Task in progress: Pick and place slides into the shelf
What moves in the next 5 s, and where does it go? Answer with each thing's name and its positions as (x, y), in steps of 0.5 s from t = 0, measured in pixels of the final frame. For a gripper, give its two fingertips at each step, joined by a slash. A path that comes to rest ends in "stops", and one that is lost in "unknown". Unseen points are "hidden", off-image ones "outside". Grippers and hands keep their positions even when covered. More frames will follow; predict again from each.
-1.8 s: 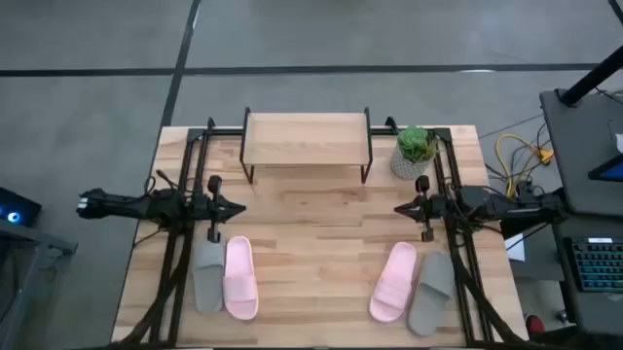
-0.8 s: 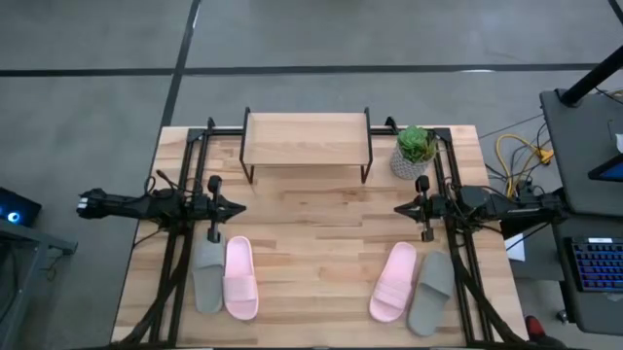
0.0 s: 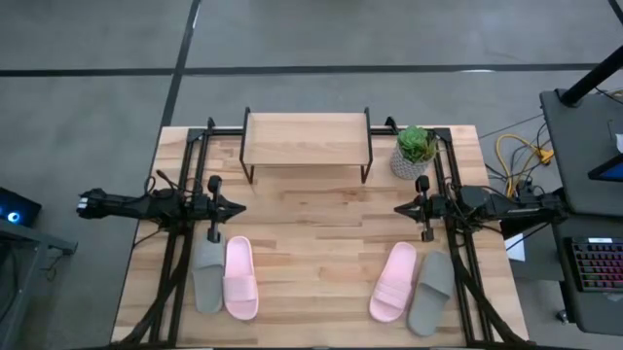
robot's left gripper: (247, 210)/(247, 210) (247, 210)/(247, 210) (247, 210)/(247, 210) (247, 210)/(247, 210) (247, 210)/(247, 210) (247, 210)/(247, 210) (244, 204)/(244, 204) (232, 195)/(231, 202) (233, 192)/(233, 201) (241, 196)/(241, 205) (242, 196)/(241, 206)
robot's right gripper: (394, 209)/(394, 209) (394, 209)/(394, 209) (394, 209)/(394, 209) (394, 209)/(394, 209) (394, 209)/(394, 209) (394, 209)/(394, 209) (400, 203)/(400, 201) (402, 211)/(399, 199) (378, 219)/(374, 207) (377, 230)/(374, 218) (387, 268)/(384, 257)

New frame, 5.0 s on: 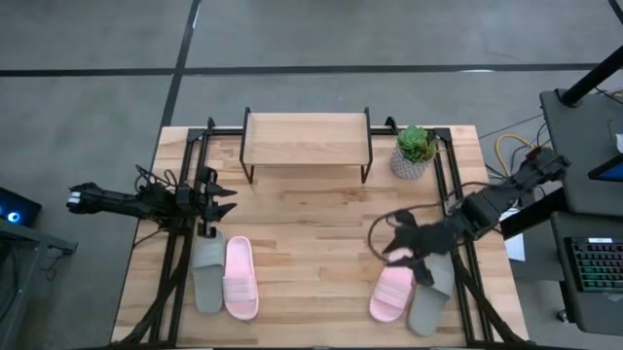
pink slide sandal: (393, 282) (393, 282) (393, 282) (393, 282) (393, 282) (393, 282) (390, 279) (383, 271) (375, 264) (365, 242) (364, 220)
robot's right gripper: (387, 268)/(384, 257) (392, 294)/(391, 285) (394, 279)/(395, 271) (396, 281)/(398, 268) (394, 290)/(396, 277) (393, 295)/(394, 283) (393, 294)/(393, 286) (392, 291)/(391, 291) (377, 281)/(377, 281) (359, 255)/(359, 255) (357, 229)/(357, 229)

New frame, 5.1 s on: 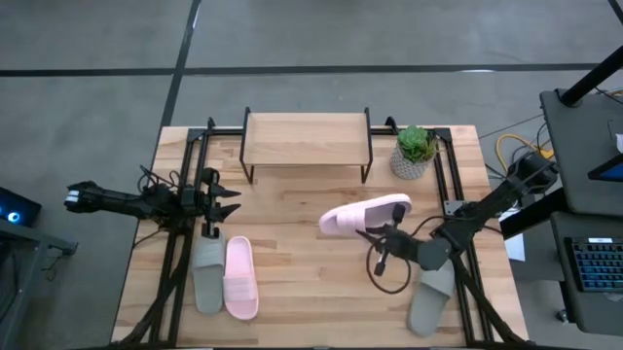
pink slide sandal: (364, 216) (360, 207) (357, 203) (356, 201) (356, 200) (356, 200) (356, 200) (354, 200) (344, 198) (326, 195) (317, 207)
robot's left gripper: (245, 197)/(245, 207) (251, 197)/(251, 208) (271, 193)/(271, 211) (296, 197)/(297, 216) (312, 199)/(314, 217) (319, 199)/(321, 217) (319, 200)/(321, 208) (319, 202)/(320, 203) (309, 201)/(309, 202) (290, 187)/(291, 188) (285, 193)/(285, 194)
robot's right gripper: (356, 228)/(356, 228) (351, 220)/(351, 220) (348, 218)/(349, 218) (347, 215)/(347, 215) (347, 214)/(347, 214) (347, 214)/(347, 214) (345, 216)/(345, 216) (345, 217)/(345, 217) (344, 221)/(346, 214) (343, 226)/(346, 218) (345, 248)/(348, 239)

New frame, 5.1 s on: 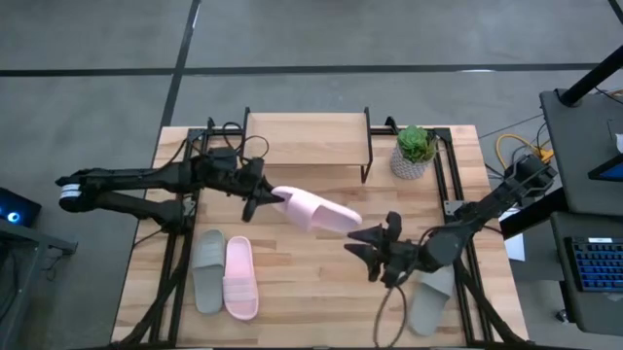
pink slide sandal: (315, 210) (313, 217) (311, 217) (313, 217) (317, 220) (320, 221) (321, 215) (323, 204) (326, 194) (324, 178) (324, 163)
robot's left gripper: (284, 197)/(284, 197) (281, 199)/(281, 200) (279, 198)/(279, 199) (282, 199)/(282, 199) (288, 202)/(288, 202) (288, 204)/(288, 205) (291, 198)/(289, 203) (291, 166)/(289, 182) (278, 170)/(276, 187) (297, 179)/(296, 193) (309, 177)/(309, 190)
robot's right gripper: (345, 244)/(347, 234) (349, 245)/(352, 237) (359, 247)/(358, 245) (359, 243)/(357, 242) (354, 242)/(351, 241) (351, 235)/(349, 235) (350, 236)/(349, 235) (352, 229)/(352, 227) (350, 219)/(351, 217) (343, 204)/(344, 201) (342, 190)/(343, 187)

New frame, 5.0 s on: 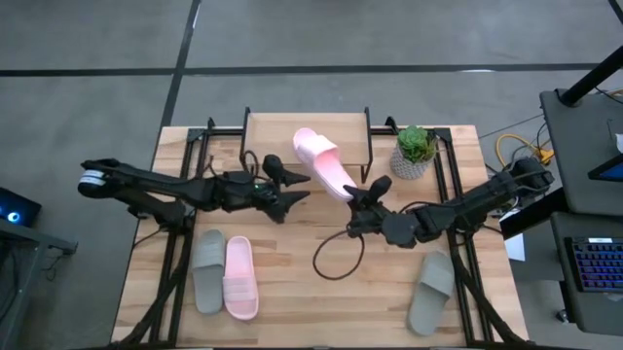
pink slide sandal: (324, 163) (321, 165) (320, 167) (315, 176) (309, 191) (310, 198) (313, 196) (314, 194) (316, 192) (319, 179) (319, 155)
robot's left gripper: (309, 177)/(309, 190) (320, 173)/(318, 185) (321, 172)/(321, 178) (317, 173)/(317, 176) (308, 198)/(306, 201) (311, 207)/(309, 209) (313, 208)/(311, 210) (315, 210)/(313, 212) (315, 209)/(314, 211) (302, 185)/(301, 199) (300, 188)/(300, 200)
robot's right gripper: (342, 190)/(343, 187) (340, 193)/(340, 190) (338, 192)/(339, 189) (338, 201)/(341, 192) (336, 216)/(341, 203) (328, 203)/(330, 190) (325, 192)/(327, 179) (319, 186)/(321, 175) (321, 178)/(321, 178) (328, 162)/(328, 162) (332, 139)/(332, 139)

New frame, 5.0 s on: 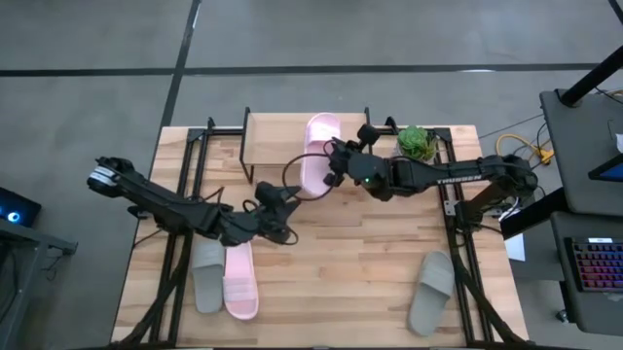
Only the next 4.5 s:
pink slide sandal: (319, 155) (319, 153) (318, 153) (318, 153) (317, 153) (312, 150) (291, 137) (279, 142) (269, 141) (266, 141)
robot's left gripper: (300, 188)/(300, 200) (314, 189)/(312, 197) (312, 183)/(310, 189) (312, 179)/(310, 184) (311, 182)/(311, 183) (305, 176)/(305, 178) (283, 165)/(284, 167) (271, 165)/(272, 167) (270, 164)/(271, 166) (266, 165)/(266, 167)
robot's right gripper: (332, 139)/(332, 139) (331, 138)/(331, 138) (330, 138)/(330, 138) (329, 138)/(329, 138) (329, 139)/(329, 138) (326, 139)/(329, 134) (331, 142)/(336, 135) (343, 144)/(347, 139) stops

